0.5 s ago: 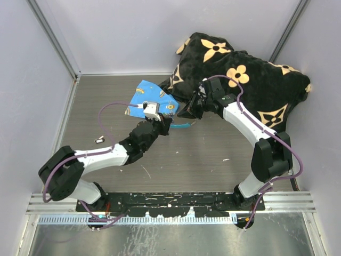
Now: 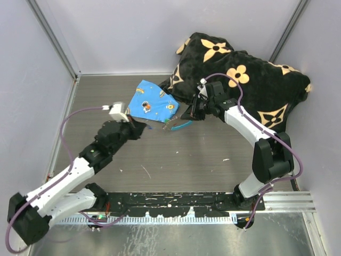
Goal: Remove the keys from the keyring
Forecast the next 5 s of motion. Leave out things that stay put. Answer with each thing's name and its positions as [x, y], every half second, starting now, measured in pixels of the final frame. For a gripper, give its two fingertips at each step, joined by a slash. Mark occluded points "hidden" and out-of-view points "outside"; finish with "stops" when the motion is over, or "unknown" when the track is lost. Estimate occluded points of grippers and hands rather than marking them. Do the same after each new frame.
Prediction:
large keyring with blue handle and tagged keys: [178, 123] [179, 126] [179, 128] [180, 129] [180, 129] [180, 130] [170, 138] [182, 145] [198, 144] [206, 145] [206, 146]
key with blue tag: [148, 127] [128, 138] [108, 150] hidden hidden hidden hidden hidden hidden [104, 152] [104, 152]
robot's left gripper: [144, 124]/[145, 124] [110, 146]/[110, 145] [93, 148]/[104, 132] [113, 134]/[123, 126] [117, 138]/[127, 135] [116, 142]/[128, 140] [116, 143]/[129, 142] [119, 144]/[131, 143] [119, 144]/[131, 144] [132, 134]/[141, 134] [140, 128]/[153, 133]
robot's right gripper: [182, 118]/[182, 118] [179, 117]/[179, 117] [180, 120]/[180, 120] [182, 126]/[182, 126] [185, 128]/[185, 128] [184, 125]/[184, 125] [168, 134]/[168, 134] [178, 139]/[178, 139] [194, 134]/[194, 134] [200, 126]/[209, 113] [211, 110]/[225, 97]

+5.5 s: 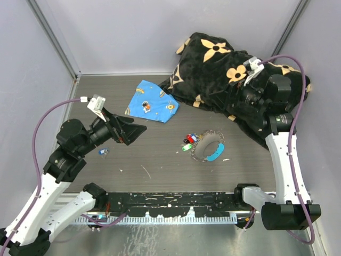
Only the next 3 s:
robot's left gripper: [134, 119]/[146, 125] [136, 116]/[147, 125] [137, 122]/[148, 131] [138, 127]/[148, 135] [136, 128]/[145, 136] [134, 129]/[143, 138] [132, 131]/[142, 139]
robot's right gripper: [211, 94]/[225, 86] [213, 90]/[227, 81] [216, 91]/[233, 84] [215, 100]/[229, 88] [216, 95]/[230, 85] [216, 94]/[231, 84] [218, 89]/[235, 79]

